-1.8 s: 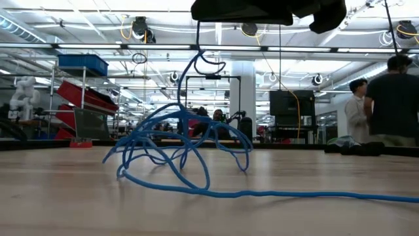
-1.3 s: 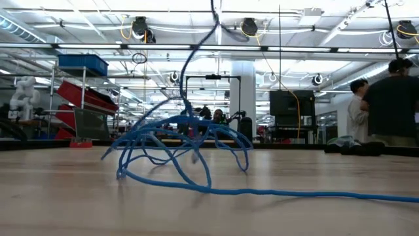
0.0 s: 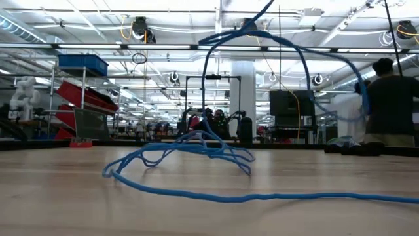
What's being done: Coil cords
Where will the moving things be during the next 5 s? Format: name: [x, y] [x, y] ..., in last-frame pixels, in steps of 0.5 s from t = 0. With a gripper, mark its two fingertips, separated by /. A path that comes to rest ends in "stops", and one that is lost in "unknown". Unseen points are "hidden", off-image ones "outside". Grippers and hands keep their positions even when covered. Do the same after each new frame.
blue cord: [244, 123] [242, 117] [237, 115] [229, 118] [219, 123] [210, 127] [203, 131] [200, 133] [198, 135] [197, 138] [196, 140]

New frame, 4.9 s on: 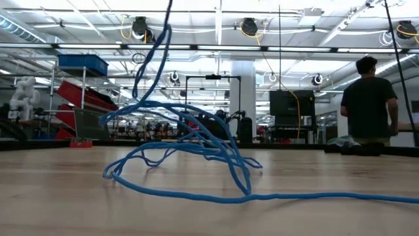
blue cord: [196, 141] [196, 138] [196, 136] [196, 143] [200, 144] [204, 146] [202, 156] [195, 160] stops

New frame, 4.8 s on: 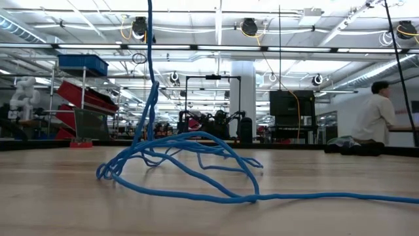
blue cord: [194, 159] [199, 160] [201, 146] [207, 132] [219, 122] [206, 129] [194, 136] [190, 137] [192, 133] stops

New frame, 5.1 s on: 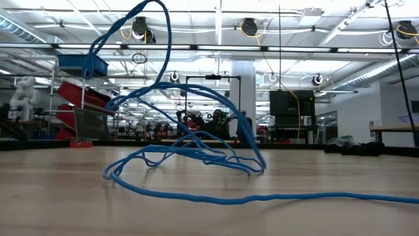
blue cord: [192, 132] [197, 134] [201, 135] [217, 142] [249, 155] [266, 164] [243, 159] [213, 147] [211, 145] stops
right gripper: outside outside outside [231, 90]/[226, 81] [334, 136]/[327, 127] [396, 164]/[388, 154] outside outside outside outside outside

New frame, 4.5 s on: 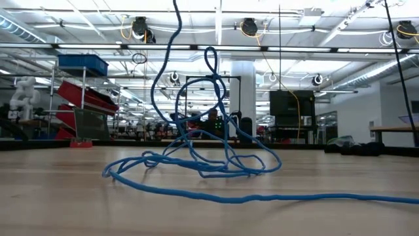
blue cord: [211, 145] [210, 145] [206, 147] [209, 147] [212, 148] [226, 146] [234, 140] [225, 153] [198, 161] [190, 160] [190, 160]

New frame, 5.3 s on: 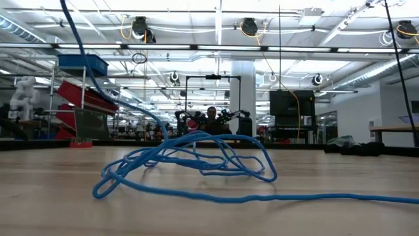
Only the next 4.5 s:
blue cord: [191, 161] [204, 160] [223, 138] [206, 144] [189, 148] [175, 151] [153, 145] [167, 158] [168, 156] [169, 154]

